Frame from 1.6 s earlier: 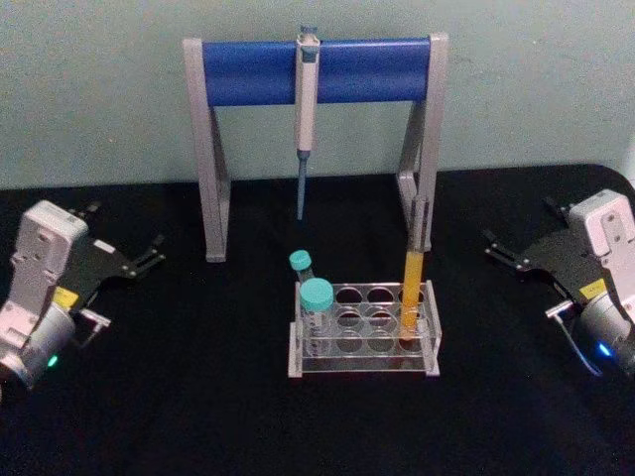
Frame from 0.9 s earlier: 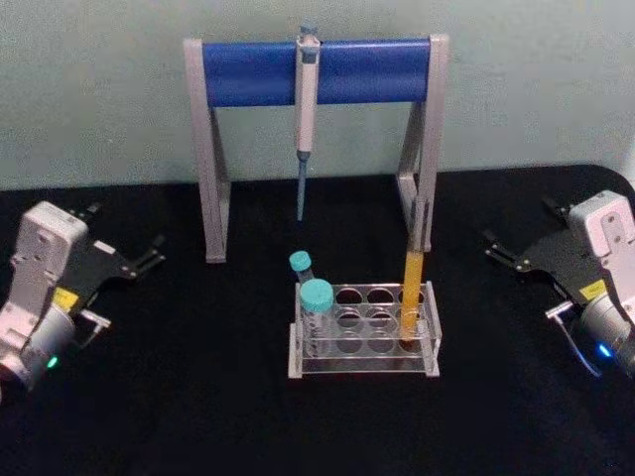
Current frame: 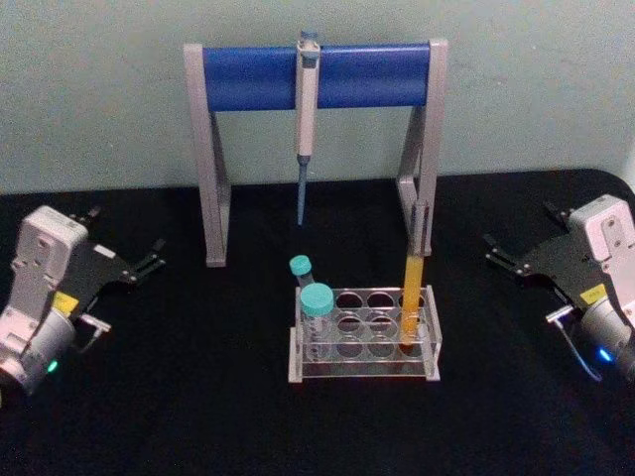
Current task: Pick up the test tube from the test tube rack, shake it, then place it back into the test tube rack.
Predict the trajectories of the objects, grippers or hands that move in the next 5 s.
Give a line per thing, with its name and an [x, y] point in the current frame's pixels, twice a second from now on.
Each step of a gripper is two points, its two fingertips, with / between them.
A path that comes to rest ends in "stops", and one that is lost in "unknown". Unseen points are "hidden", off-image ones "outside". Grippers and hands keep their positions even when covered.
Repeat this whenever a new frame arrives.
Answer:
robot's right gripper: [494, 242]/[550, 210] [494, 243]/[550, 211] [480, 272]/[533, 239] [457, 301]/[502, 269] [418, 288]/[457, 254] [394, 276]/[431, 247] [384, 275]/[421, 246] [386, 274]/[420, 247] [394, 266]/[412, 252] [400, 263]/[409, 256] [401, 261]/[410, 253]

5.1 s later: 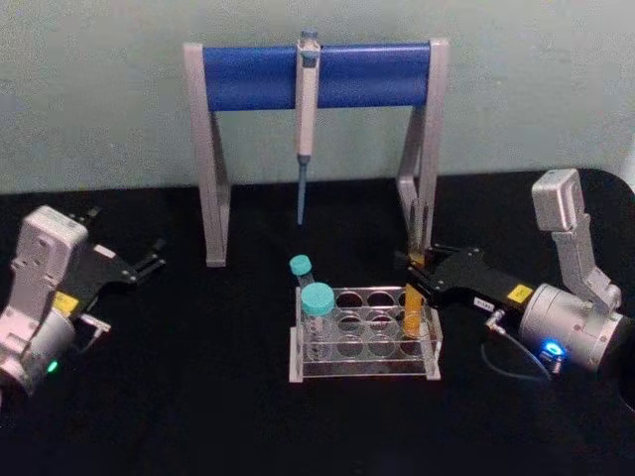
glass test tube with orange liquid: [416, 270] [417, 253] [418, 237] [419, 227] [419, 228] [420, 229] [395, 223] [391, 211] [418, 196] [407, 199] [397, 201]
robot's right gripper: [402, 260]/[411, 252] [399, 257]/[408, 248] [404, 243]/[414, 234] [393, 205]/[403, 195] [371, 192]/[381, 182] [411, 202]/[421, 193] [376, 233]/[385, 222] [371, 198]/[381, 188] [401, 191]/[411, 182] [394, 233]/[403, 223] [357, 215]/[366, 205]

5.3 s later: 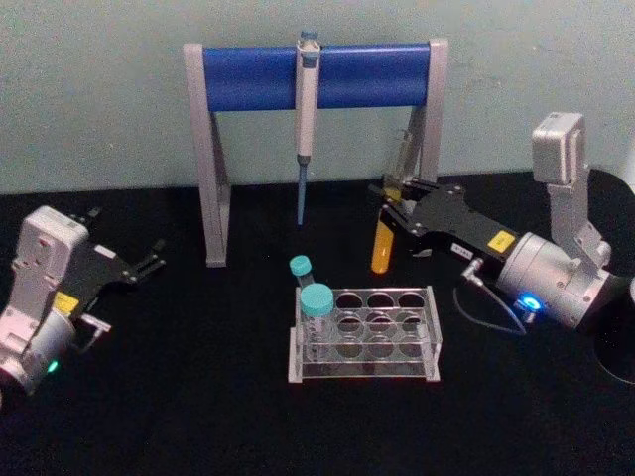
glass test tube with orange liquid: [391, 202] [413, 202] [423, 237] [379, 225] [394, 197] [403, 192] [402, 194] [401, 196] [402, 196] [421, 220] [428, 238]
robot's right gripper: [375, 194]/[386, 185] [398, 194]/[409, 185] [410, 225]/[420, 215] [357, 231]/[366, 221] [376, 191]/[387, 182] [389, 189]/[400, 181] [387, 192]/[398, 183] [386, 191]/[398, 183] [387, 192]/[398, 184] [405, 211]/[416, 201] [412, 229]/[424, 220]

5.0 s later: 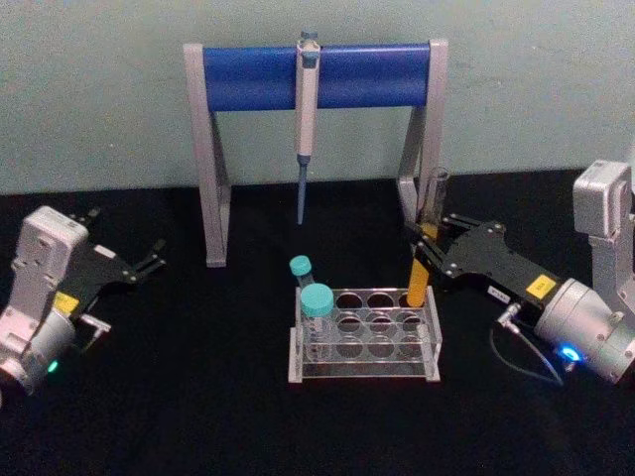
glass test tube with orange liquid: [428, 238] [427, 241] [423, 247] [419, 256] [417, 262] [415, 268] [412, 269] stops
robot's right gripper: [412, 229]/[424, 220] [412, 232]/[423, 224] [409, 238]/[420, 230] [405, 250]/[416, 242] [405, 259]/[416, 252] [403, 266]/[414, 259] [403, 268]/[413, 261] [395, 273]/[418, 257] [386, 280]/[428, 251] [406, 281]/[452, 249] [467, 275]/[522, 252]

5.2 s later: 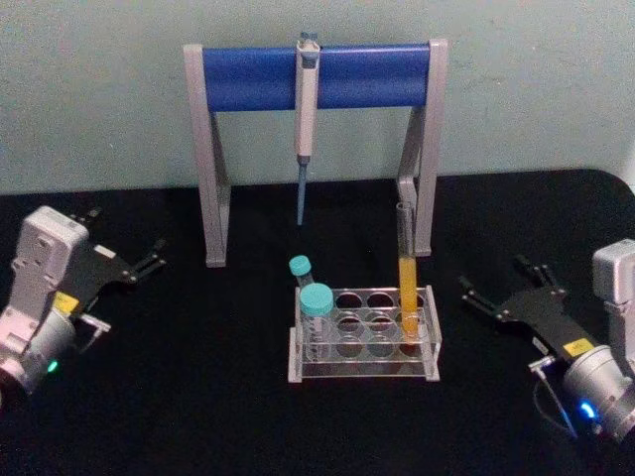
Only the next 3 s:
robot's right gripper: [466, 284]/[521, 263] [451, 304]/[504, 282] stops

